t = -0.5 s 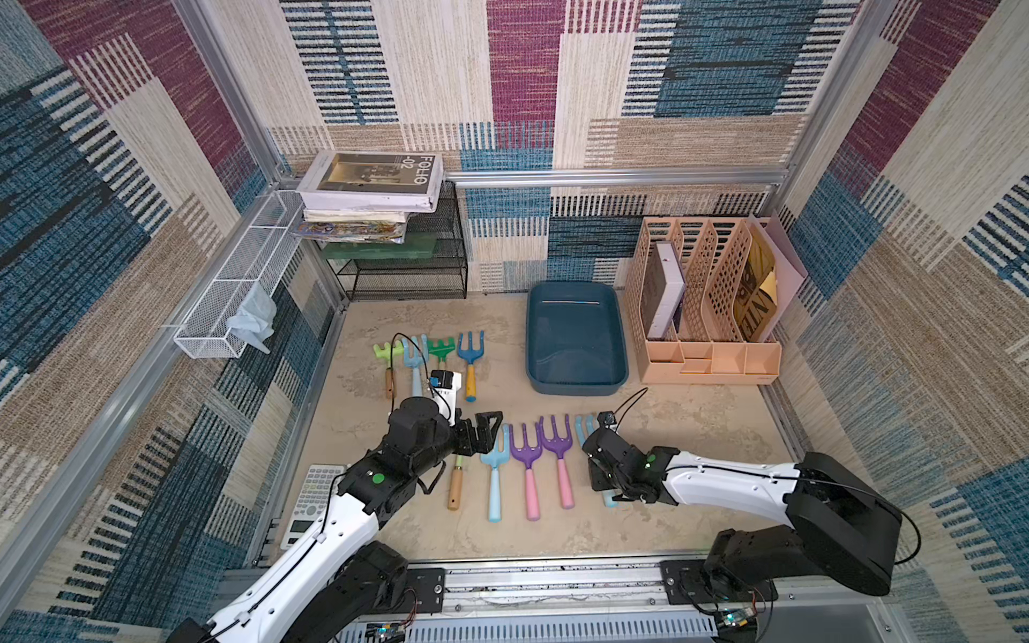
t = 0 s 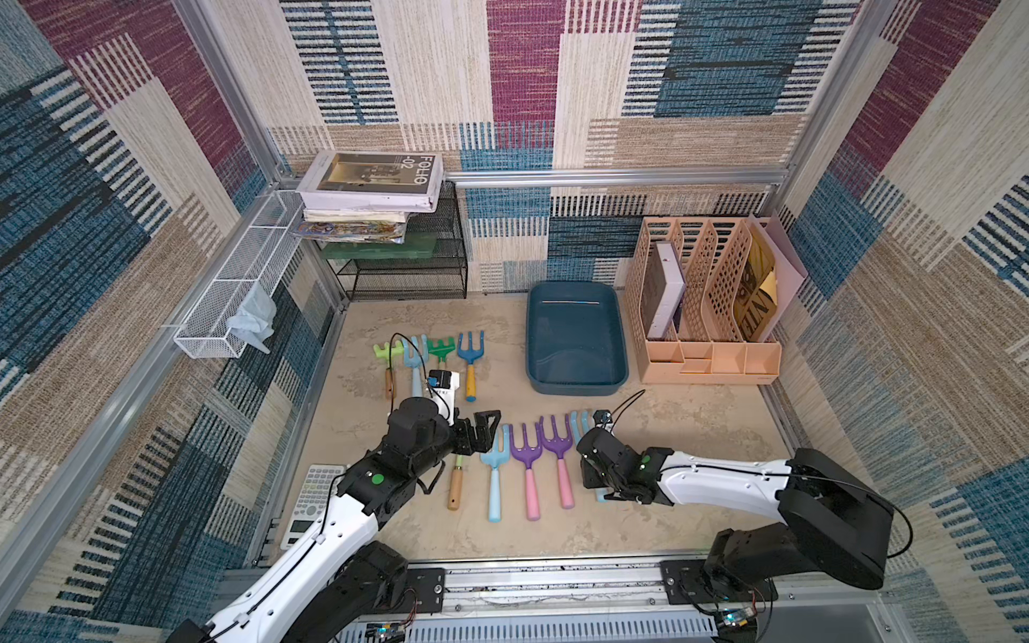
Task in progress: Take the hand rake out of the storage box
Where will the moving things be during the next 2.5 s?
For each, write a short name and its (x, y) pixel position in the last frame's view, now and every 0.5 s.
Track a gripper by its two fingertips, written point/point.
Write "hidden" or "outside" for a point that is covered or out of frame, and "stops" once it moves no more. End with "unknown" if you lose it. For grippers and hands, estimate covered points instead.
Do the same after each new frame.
robot's left gripper: (461, 411)/(499, 414) (410, 395)/(454, 388) (368, 410)/(407, 399) (400, 386)/(438, 386) stops
robot's right gripper: (583, 465)/(602, 463) (625, 368)/(669, 378) (677, 383)/(719, 393) (692, 378)/(734, 390) (671, 380)/(712, 383) (665, 381)/(705, 380)

